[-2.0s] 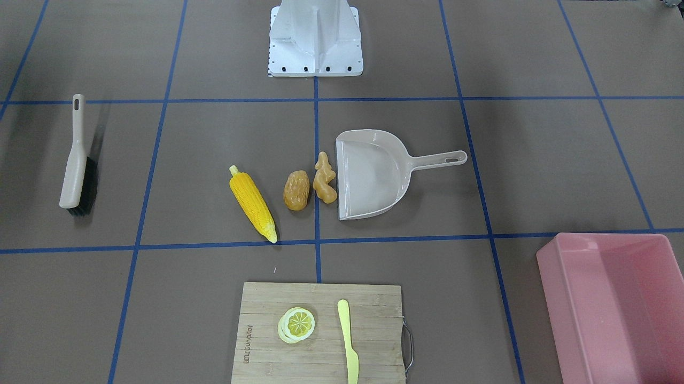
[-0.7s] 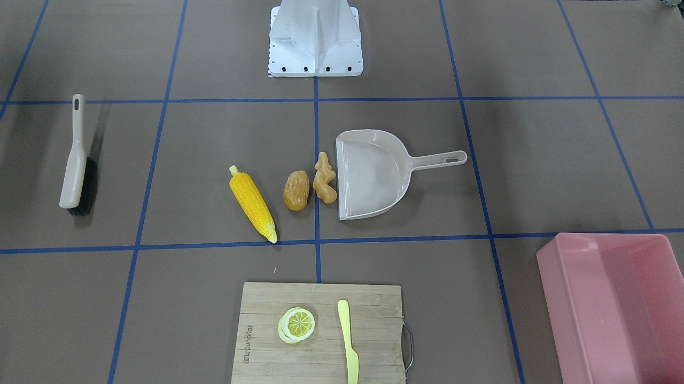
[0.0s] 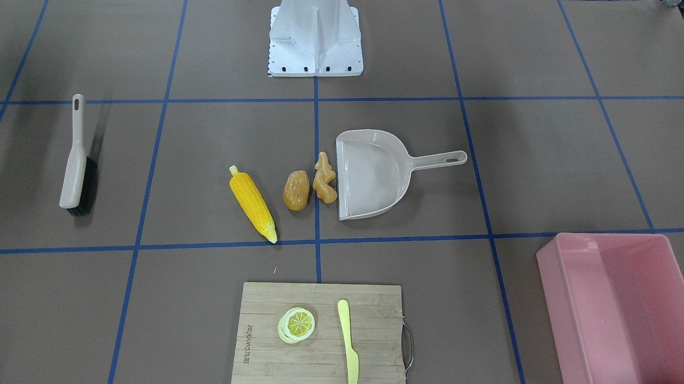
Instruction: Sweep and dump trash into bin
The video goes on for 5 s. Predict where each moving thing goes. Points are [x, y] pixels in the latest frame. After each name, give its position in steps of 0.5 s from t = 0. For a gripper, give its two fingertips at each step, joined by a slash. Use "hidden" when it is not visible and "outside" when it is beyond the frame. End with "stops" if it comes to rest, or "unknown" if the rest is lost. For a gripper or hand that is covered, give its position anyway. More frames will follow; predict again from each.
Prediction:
white hand brush: [77, 167] [77, 167] [77, 167] [77, 167] [77, 167] [77, 167] [79, 165] [82, 163] [93, 166] [117, 178] [141, 191]
robot's left gripper: outside outside/[662, 147] [658, 175]/[615, 154] [592, 184]/[555, 156] [566, 200]/[539, 165] [562, 203]/[540, 166] [564, 204]/[541, 168] [541, 181]/[521, 148] [498, 166]/[486, 135] [481, 176]/[470, 144] [481, 179]/[470, 146]
robot's right gripper: outside outside [28, 133]/outside [76, 130]/[37, 135] [92, 124]/[55, 128] [99, 128]/[64, 132] [95, 130]/[81, 131] [96, 124]/[86, 125] [114, 125]/[103, 126] [142, 131]/[131, 134] [137, 150]/[126, 154]

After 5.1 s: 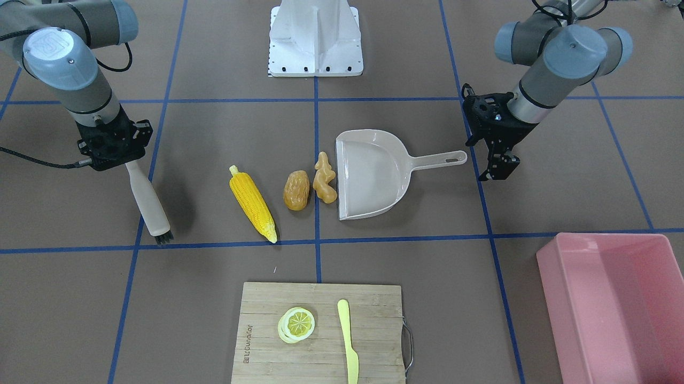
white hand brush: [145, 193] [181, 192] [216, 191] [240, 183] [258, 173] [274, 167] [288, 163] [302, 159] [314, 158] [325, 157] [333, 156]
yellow corn cob: [253, 205] [253, 205] [253, 205] [266, 201] [283, 196] [296, 194] [309, 192] [322, 190] [330, 191] [338, 193] [343, 193]
brown potato: [296, 190] [296, 190] [296, 190] [300, 189] [306, 187] [318, 187] [331, 187] [343, 187] [352, 188] [360, 189] [368, 191]
ginger root: [324, 178] [324, 178] [324, 178] [326, 178] [329, 177] [336, 174] [344, 169] [352, 165] [360, 165] [367, 166] [373, 166]
robot's left gripper: [480, 179]/[469, 147] [474, 191]/[463, 158] [469, 189]/[459, 156] [466, 182]/[456, 150] [469, 184]/[459, 152] [468, 185]/[458, 153] [466, 184]/[456, 152] [466, 184]/[457, 152] [466, 183]/[457, 151] stops
robot's right gripper: [139, 155]/[127, 159] [179, 169]/[168, 173] [212, 157]/[202, 160] [234, 147]/[224, 149] [256, 138]/[247, 140] [273, 133]/[264, 136] [288, 129]/[279, 131] [306, 128]/[297, 130] [323, 123]/[314, 125] [336, 128]/[327, 130] [348, 126]/[339, 128]

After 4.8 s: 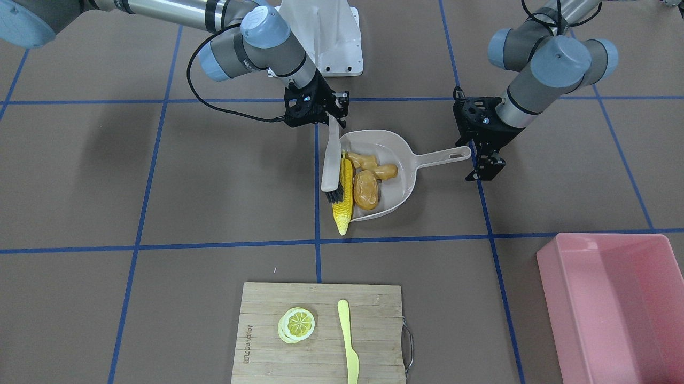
white hand brush: [332, 157] [334, 156] [311, 165] [284, 176] [271, 188] [285, 203] [305, 200] [322, 186] [335, 174] [343, 170] [349, 165]
yellow corn cob: [343, 194] [342, 192] [342, 192] [342, 192] [342, 192] [342, 192] [344, 185] [347, 175] [350, 167] [359, 166] [365, 165]
brown potato: [366, 190] [371, 193] [372, 193] [372, 193] [372, 193] [372, 193] [372, 193] [373, 193] [375, 192] [383, 190] [389, 188]
ginger root: [372, 166] [375, 166] [375, 166] [375, 166] [375, 166] [375, 166] [376, 166] [376, 164] [377, 162] [380, 160] [384, 158]
robot's right gripper: [345, 128]/[336, 130] [349, 124]/[340, 127] [327, 130]/[318, 132] [286, 138]/[276, 140] [267, 151]/[257, 154] [278, 165]/[268, 168] [301, 163]/[291, 166] [322, 146]/[312, 149] [333, 136]/[323, 138] [342, 132]/[332, 133] [351, 127]/[342, 128]

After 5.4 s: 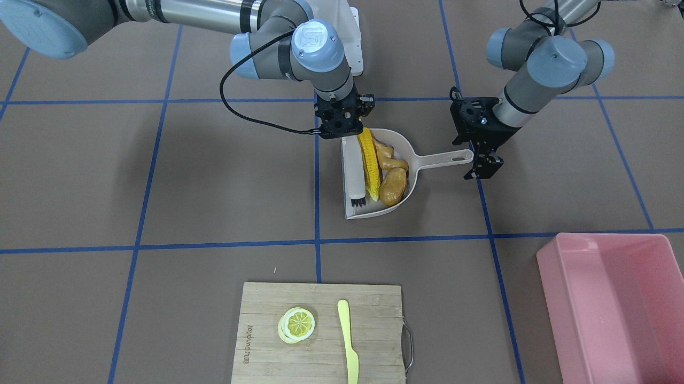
white hand brush: [353, 161] [350, 161] [346, 161] [338, 162] [328, 157] [318, 149] [306, 143] [290, 139] [272, 137] [253, 135] [234, 133]
robot's left gripper: [466, 177]/[456, 146] [462, 176]/[452, 144] [458, 174]/[449, 143] [457, 174]/[448, 142] [456, 173]/[447, 142] [455, 174]/[446, 143] [454, 175]/[445, 145] [450, 172]/[444, 150] [449, 170]/[444, 152] stops
robot's right gripper: [358, 123]/[348, 124] [362, 120]/[352, 121] [353, 122]/[343, 123] [345, 123]/[335, 124] [341, 123]/[331, 124] [329, 113]/[319, 113] [315, 102]/[305, 103] [305, 102]/[295, 102] [292, 104]/[282, 104] [275, 101]/[265, 101] [241, 90]/[230, 90]

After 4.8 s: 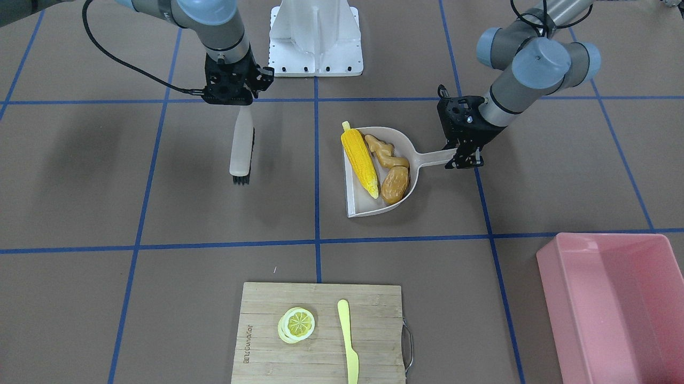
white hand brush: [243, 134] [221, 130] [199, 127] [181, 128] [164, 129] [133, 137] [101, 144] [70, 151] [73, 150] [77, 147] [82, 145]
white dustpan: [387, 170] [386, 173] [384, 175] [380, 176] [376, 176] [448, 189] [520, 202] [592, 216] [620, 223] [646, 229] [671, 236]
yellow corn cob: [360, 161] [360, 166] [358, 170] [355, 171] [351, 170] [421, 185] [492, 200] [562, 215] [590, 228] [615, 241] [640, 254]
brown potato: [394, 186] [395, 187] [395, 189] [392, 188] [390, 187] [465, 194] [539, 201] [614, 209] [638, 217] [659, 224] [681, 232]
ginger root: [385, 153] [383, 156] [380, 159] [376, 160] [373, 157] [435, 168] [497, 179] [560, 190] [585, 202] [609, 213] [632, 224]
robot's left gripper: [447, 167]/[444, 154] [446, 166]/[443, 154] [444, 164]/[440, 152] [441, 162]/[437, 150] [435, 160]/[431, 148] [444, 163]/[438, 150] [515, 169]/[504, 156] [640, 160]/[623, 150] outside/[683, 150] outside outside
robot's right gripper: [257, 96]/[246, 96] [227, 86]/[216, 86] [215, 87]/[204, 87] [197, 89]/[186, 89] [181, 91]/[169, 90] [139, 85]/[127, 85] [100, 98]/[87, 97] [87, 115]/[75, 115] [89, 123]/[78, 123] [99, 120]/[88, 120] [101, 111]/[91, 112]

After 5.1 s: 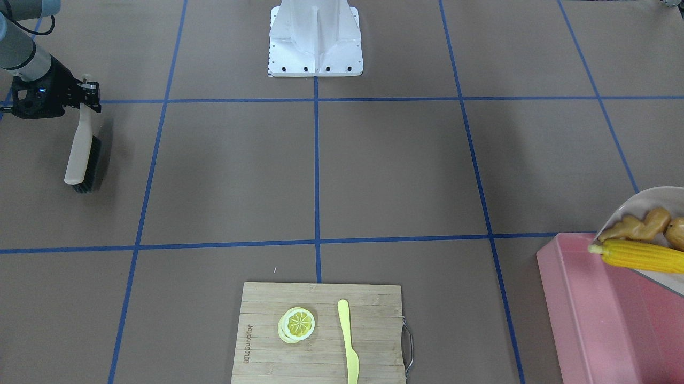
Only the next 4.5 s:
white dustpan: [675, 237] [675, 241] [653, 237] [579, 217] [505, 198] [431, 171] [393, 161] [375, 161] [371, 160] [370, 159]
yellow corn cob: [644, 256] [630, 325] [620, 372] stops
brown potato: [683, 234] [634, 291] [600, 330] stops
ginger root: [636, 226] [596, 251] [568, 271] [569, 277] [569, 283] stops
robot's left gripper: outside outside outside outside [600, 176]/[590, 162] [491, 166]/[489, 154] [450, 156]/[449, 144] [436, 160]/[435, 148] [430, 157]/[429, 144] [429, 157]/[428, 145]
robot's right gripper: [102, 110]/[92, 111] [104, 106]/[94, 107] [104, 108]/[94, 109] [113, 106]/[82, 108] [96, 112]/[60, 114] [37, 129]/outside outside outside outside outside

